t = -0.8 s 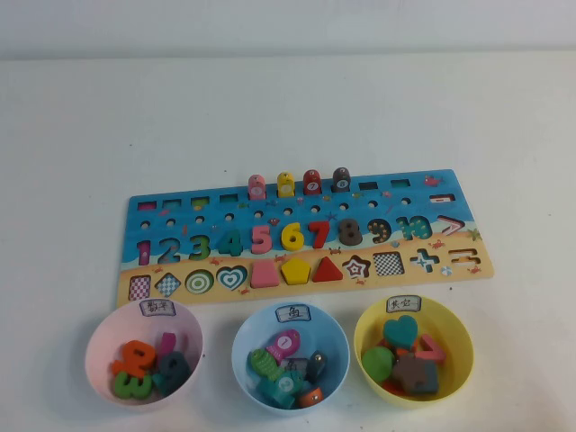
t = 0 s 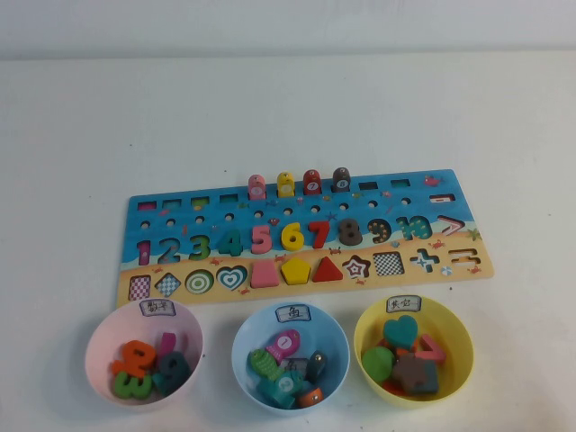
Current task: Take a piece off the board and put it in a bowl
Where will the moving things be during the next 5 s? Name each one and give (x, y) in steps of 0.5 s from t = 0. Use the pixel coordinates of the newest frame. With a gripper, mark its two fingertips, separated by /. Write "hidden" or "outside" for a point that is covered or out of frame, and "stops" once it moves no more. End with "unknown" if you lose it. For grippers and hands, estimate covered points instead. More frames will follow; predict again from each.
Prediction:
robot's left gripper: outside outside outside (30, 317)/(30, 317) (125, 199)/(125, 199) (246, 188)/(246, 188) (246, 171)/(274, 172) (241, 167)/(270, 168) (241, 181)/(270, 181) (242, 187)/(270, 188) (249, 189)/(264, 189)

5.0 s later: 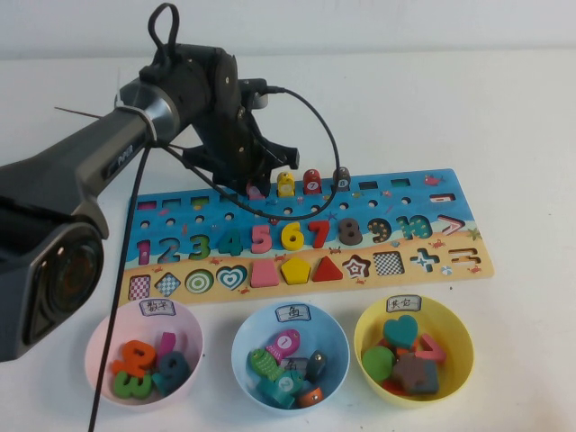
pink wooden fish piece: (256, 187) (249, 173) (244, 229) (250, 273) (265, 308) (280, 342) (286, 356) stops
robot's left gripper: (249, 189)/(264, 189) (243, 172)/(258, 173) (215, 140)/(234, 146) (258, 325)/(275, 335) (265, 353)/(281, 364) (262, 317)/(294, 341) (212, 290)/(213, 290) (110, 371)/(111, 371) (125, 365)/(126, 365) outside outside

